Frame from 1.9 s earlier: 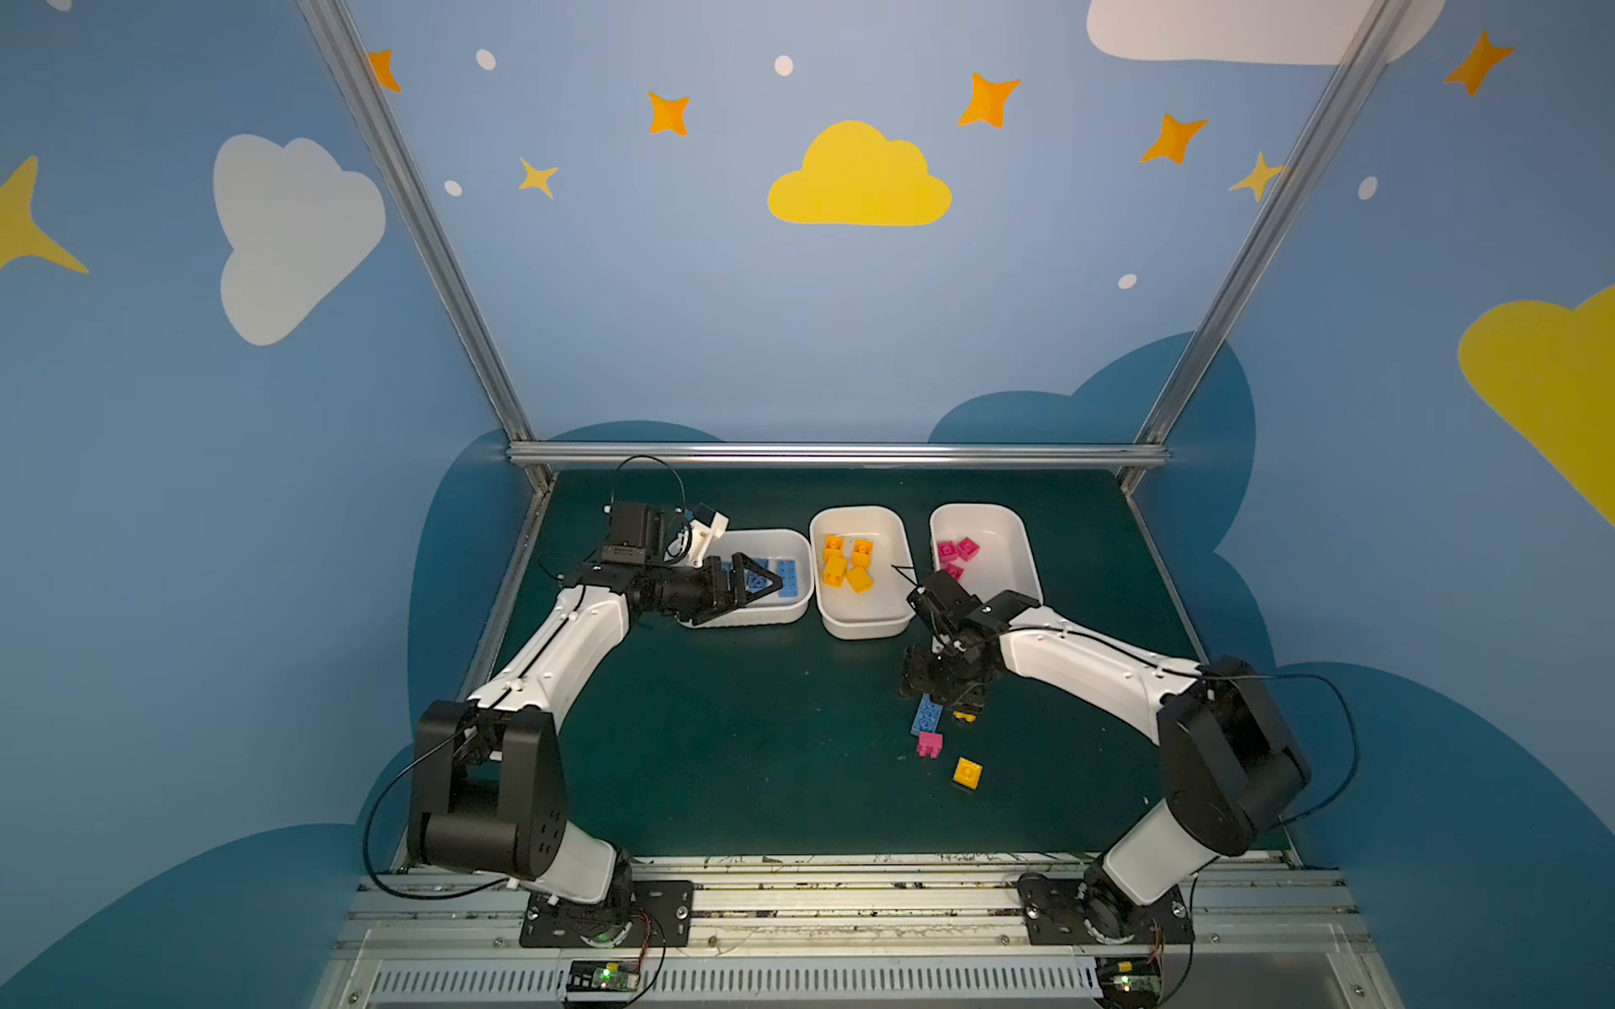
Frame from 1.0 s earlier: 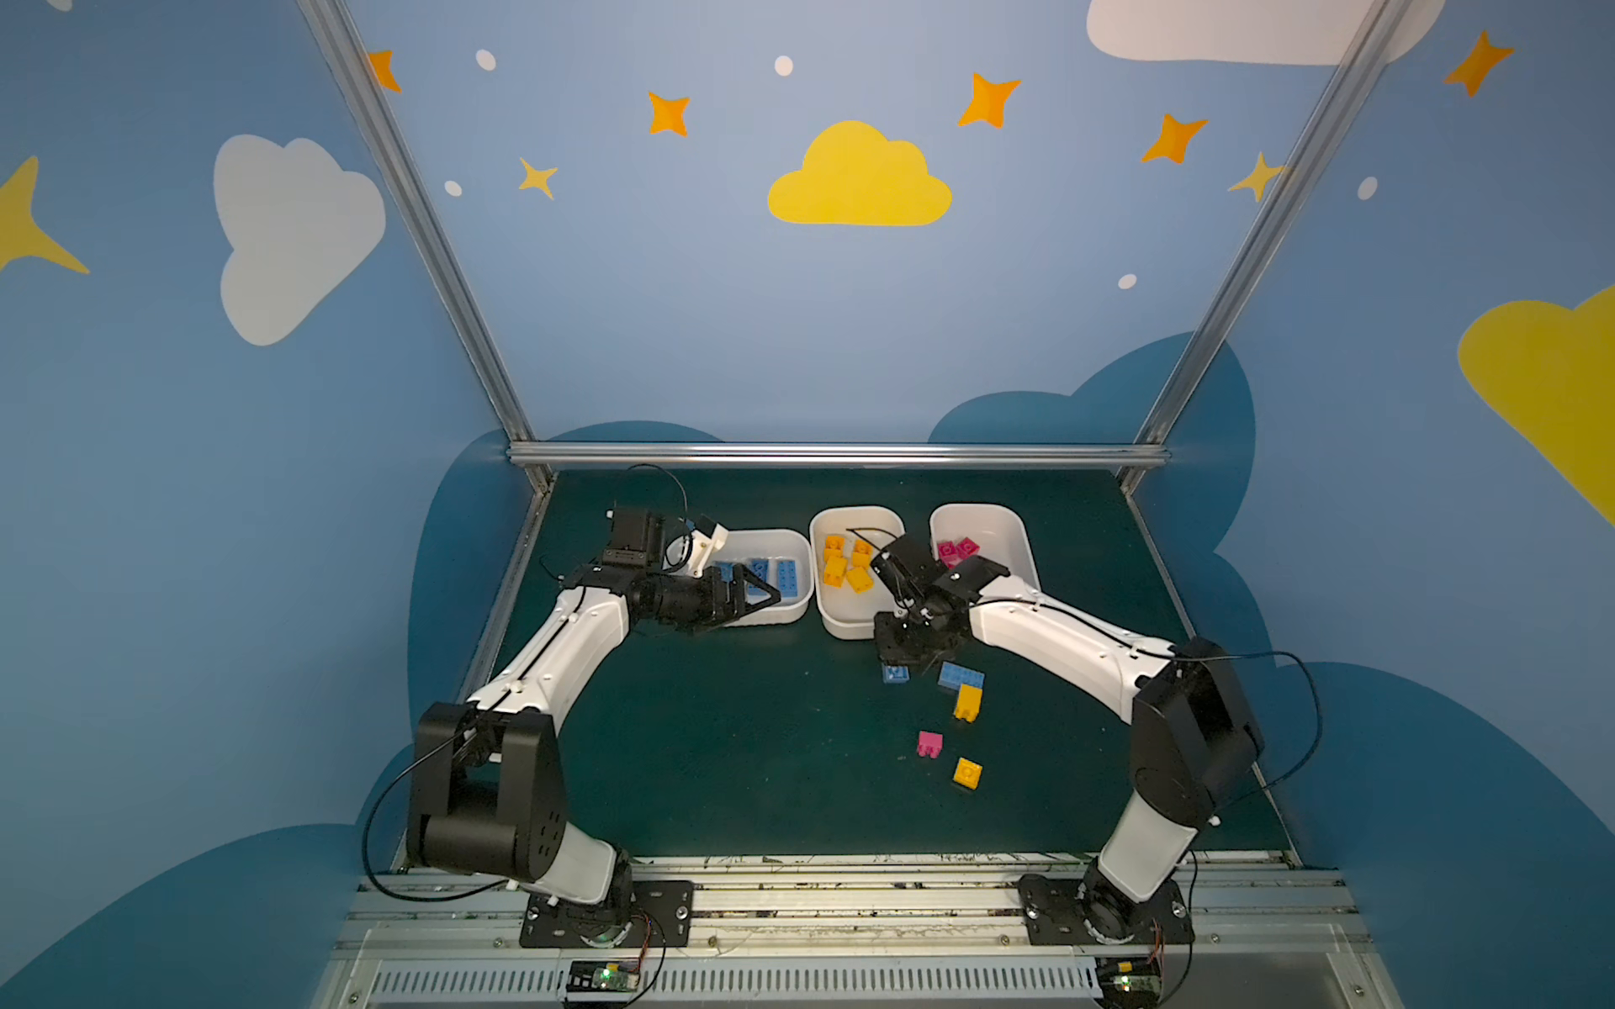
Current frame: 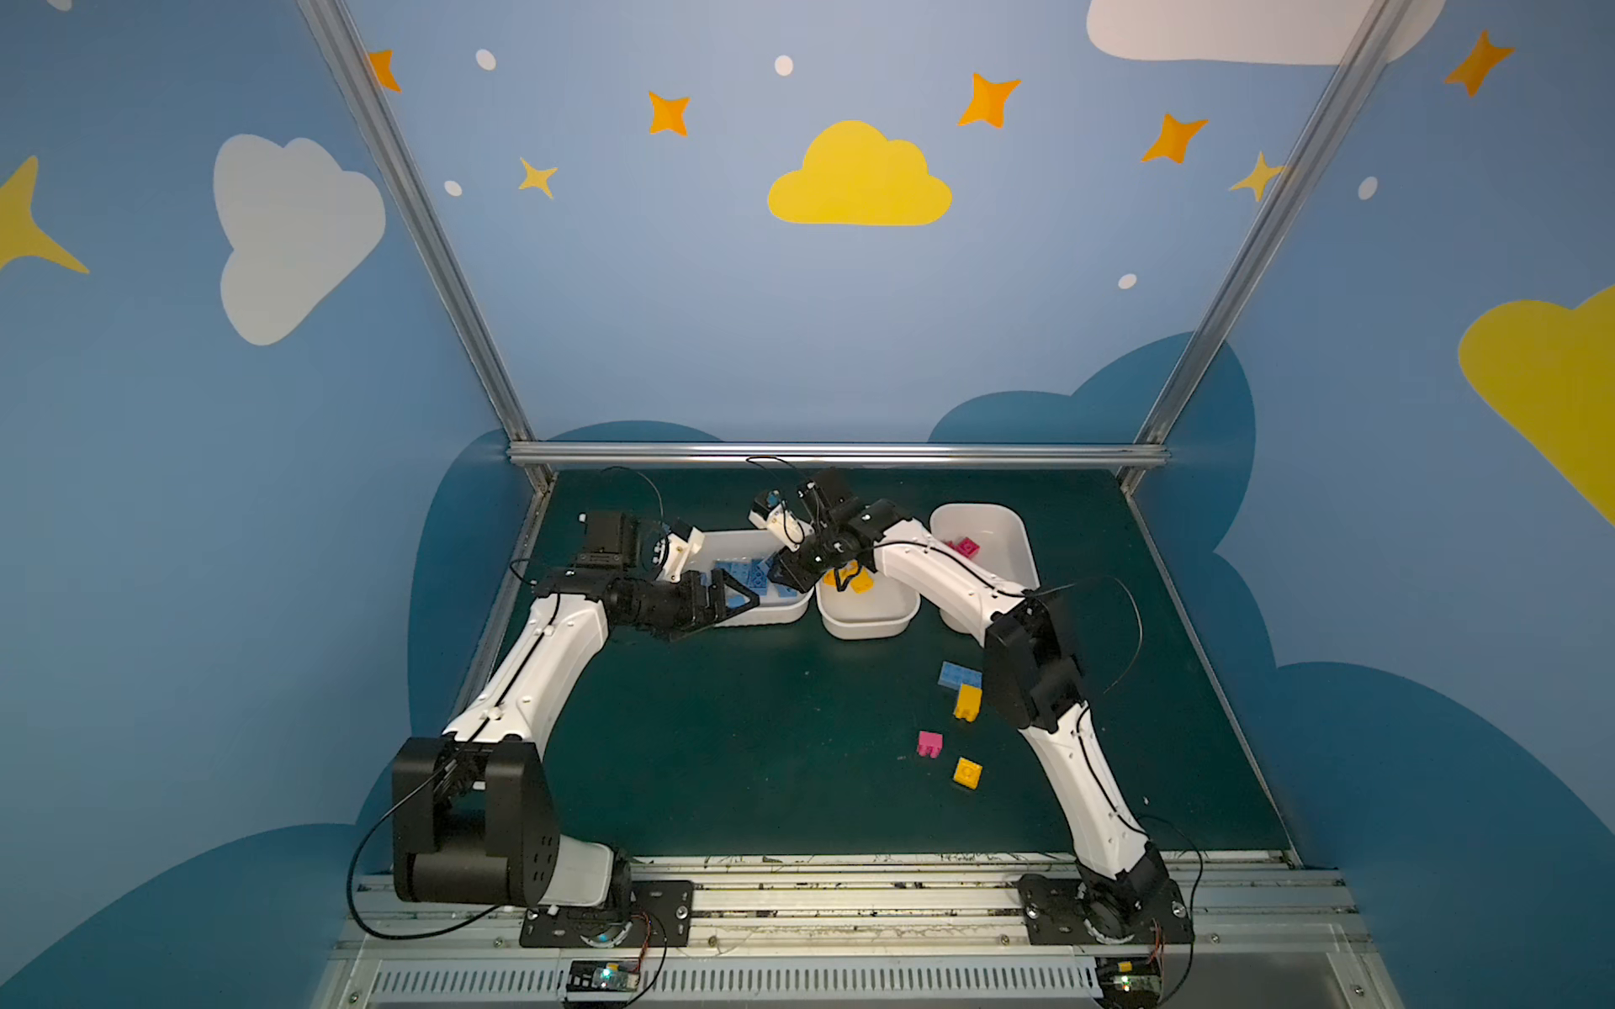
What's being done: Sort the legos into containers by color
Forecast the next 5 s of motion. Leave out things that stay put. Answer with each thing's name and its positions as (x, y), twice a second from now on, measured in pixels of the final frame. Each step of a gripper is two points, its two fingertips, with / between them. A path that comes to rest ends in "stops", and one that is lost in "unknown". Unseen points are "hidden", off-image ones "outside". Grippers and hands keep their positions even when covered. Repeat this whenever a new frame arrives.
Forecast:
long blue lego brick: (961, 676) (961, 676) (961, 676) (961, 676) (962, 677) (961, 677) (881, 617) (803, 599) (780, 596) stops
right gripper: (770, 575)/(790, 588) (759, 588)/(785, 606) (834, 595)/(864, 616) (924, 669)/(954, 689) (931, 674)/(960, 693) (939, 674)/(959, 686) (868, 601)/(891, 616) (788, 580)/(811, 593) (765, 579)/(788, 592) (777, 602)/(805, 620) (851, 661)/(877, 681)

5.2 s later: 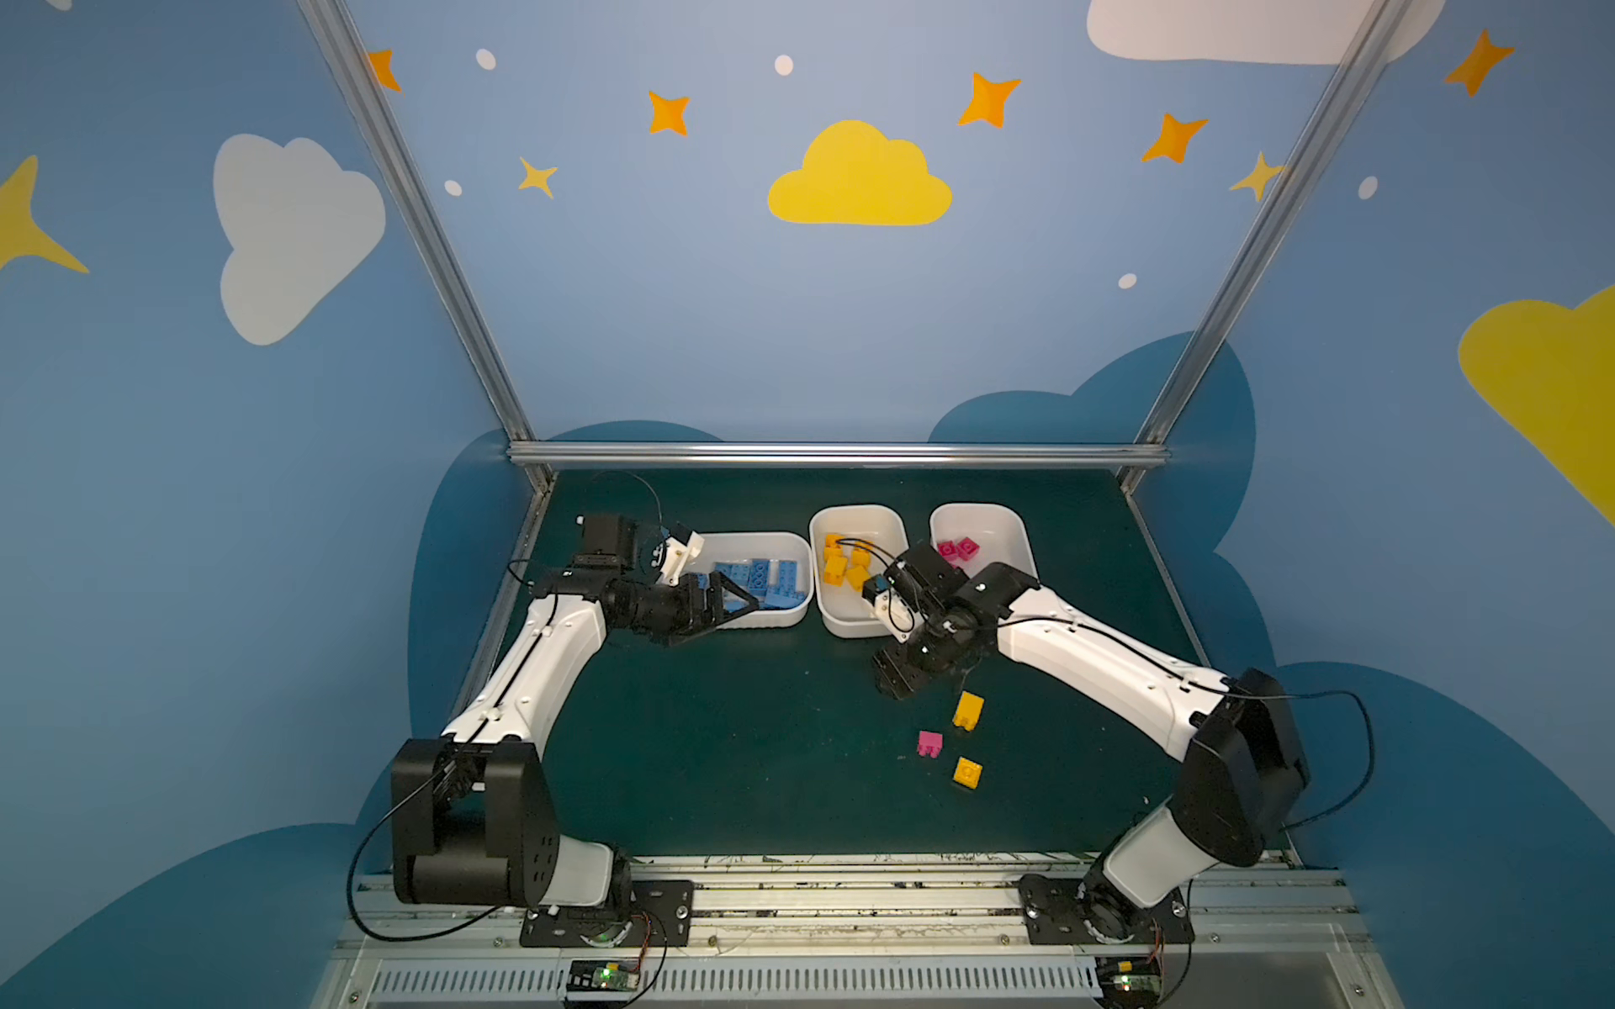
pink lego brick: (929, 744) hidden hidden hidden hidden (972, 575) (969, 575) (969, 575) (969, 575) (969, 575) hidden
left gripper: (760, 605)/(757, 598) (767, 615)/(764, 607) (769, 615)/(766, 608) (782, 613)/(780, 605) (798, 607)/(795, 600) stops
right gripper: (876, 681)/(901, 701) (909, 743)/(939, 763) (912, 748)/(938, 762) (943, 670)/(964, 685) (969, 587)/(990, 603) (964, 571)/(984, 585) (972, 573)/(997, 588) (958, 657)/(994, 672) (949, 696)/(991, 711) (949, 678)/(978, 688) (903, 609)/(932, 615)

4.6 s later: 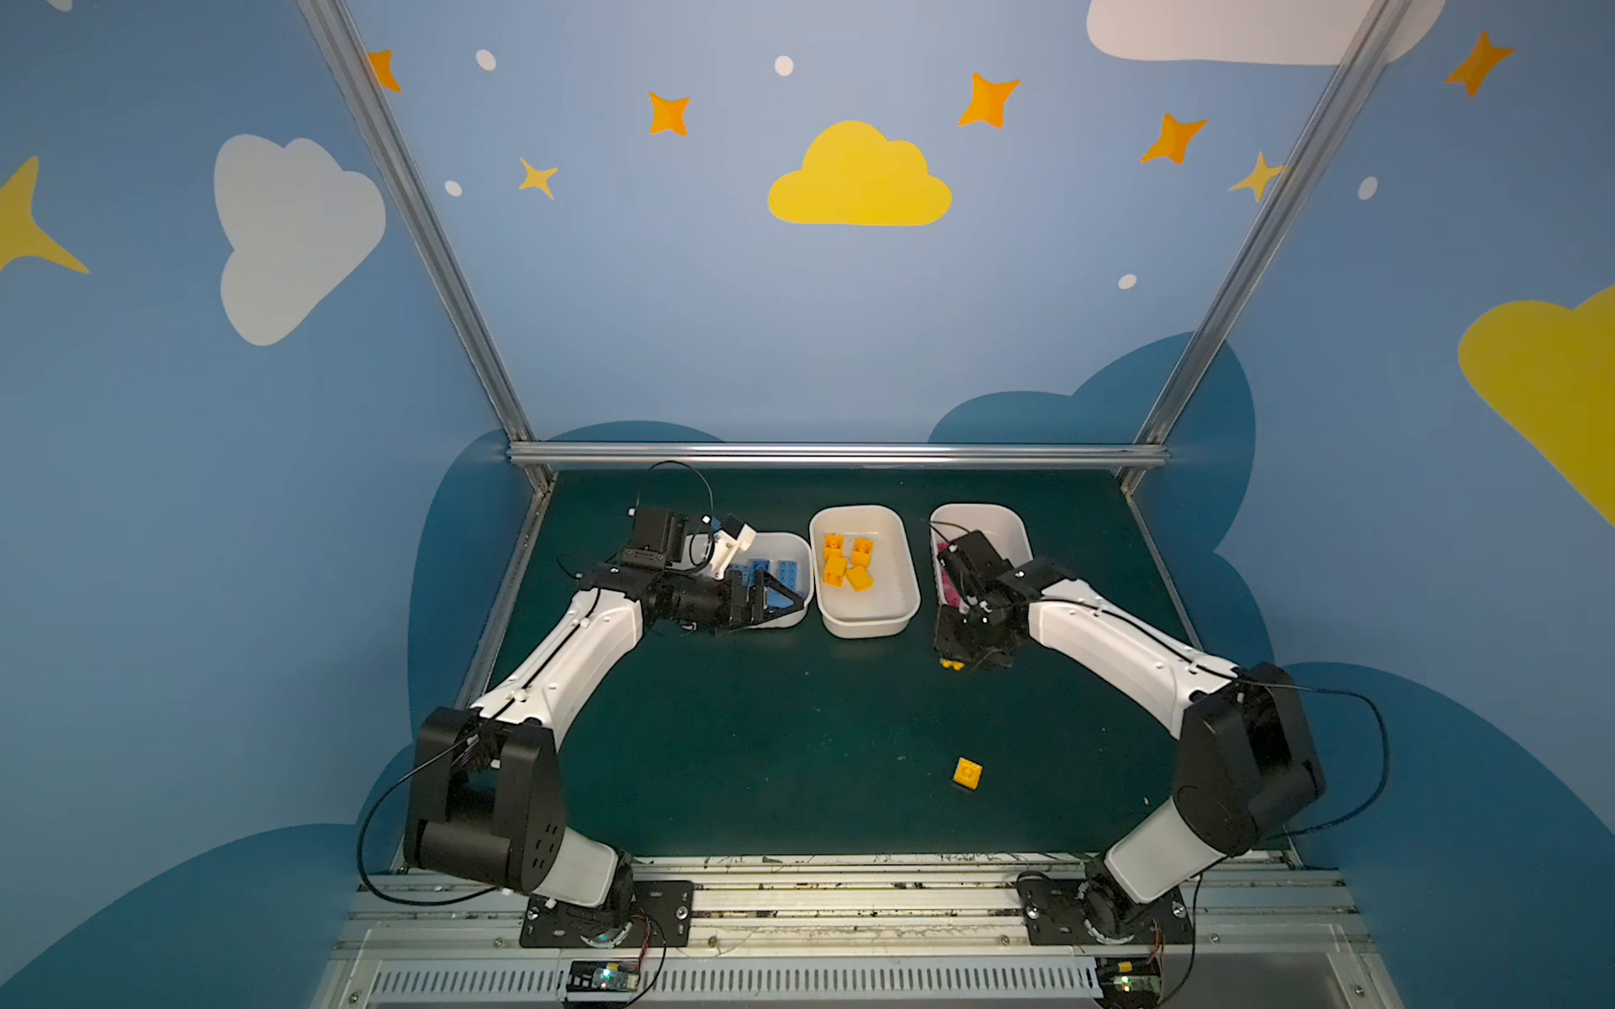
large yellow lego brick: (954, 656) hidden hidden (885, 568) stops
small yellow lego brick: (966, 772) (966, 772) (966, 772) (966, 772) (966, 772) (966, 772) (965, 773) hidden hidden hidden (871, 598)
left gripper: (805, 605)/(802, 598) (803, 605)/(801, 598) (802, 607)/(800, 599) (804, 608)/(801, 600) (805, 608)/(802, 600) (805, 611)/(802, 603) (806, 614)/(804, 607) (807, 612)/(805, 604) (807, 605)/(805, 598) (781, 598)/(779, 590) (752, 593)/(749, 585)
right gripper: (941, 651)/(969, 661) (894, 599)/(923, 604) (865, 569)/(898, 571) (888, 588)/(925, 591) (927, 659)/(969, 675) (941, 733)/(989, 759) (945, 759)/(983, 778) (928, 698)/(956, 711) (893, 588)/(918, 598) (878, 588)/(909, 597) (871, 591)/(906, 596)

